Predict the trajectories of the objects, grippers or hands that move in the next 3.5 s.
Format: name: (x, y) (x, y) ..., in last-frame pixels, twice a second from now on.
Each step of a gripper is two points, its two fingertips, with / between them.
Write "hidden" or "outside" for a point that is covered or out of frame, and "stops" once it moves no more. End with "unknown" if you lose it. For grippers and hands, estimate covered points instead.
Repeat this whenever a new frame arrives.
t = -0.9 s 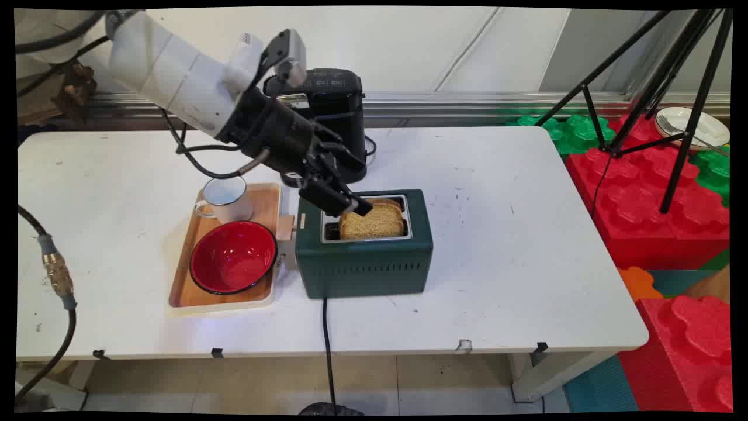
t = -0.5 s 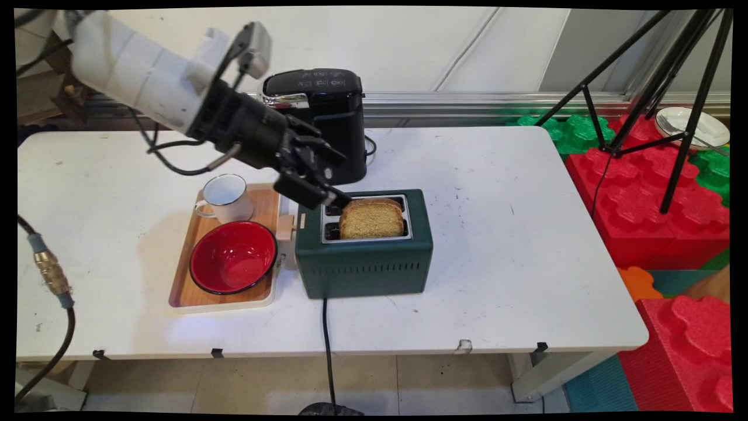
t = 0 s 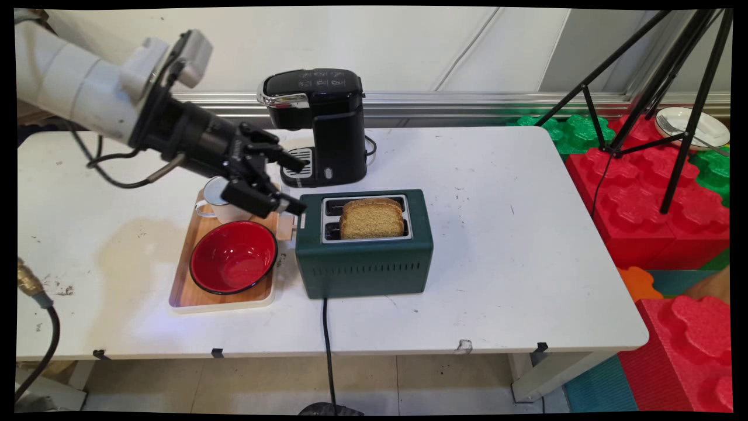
black robot gripper: (303, 209)/(302, 167) (278, 216)/(279, 174) (271, 209)/(272, 195) (268, 215)/(270, 209) (274, 218)/(276, 213) (283, 223)/(286, 217) (291, 231)/(294, 225) (297, 236)/(299, 230)

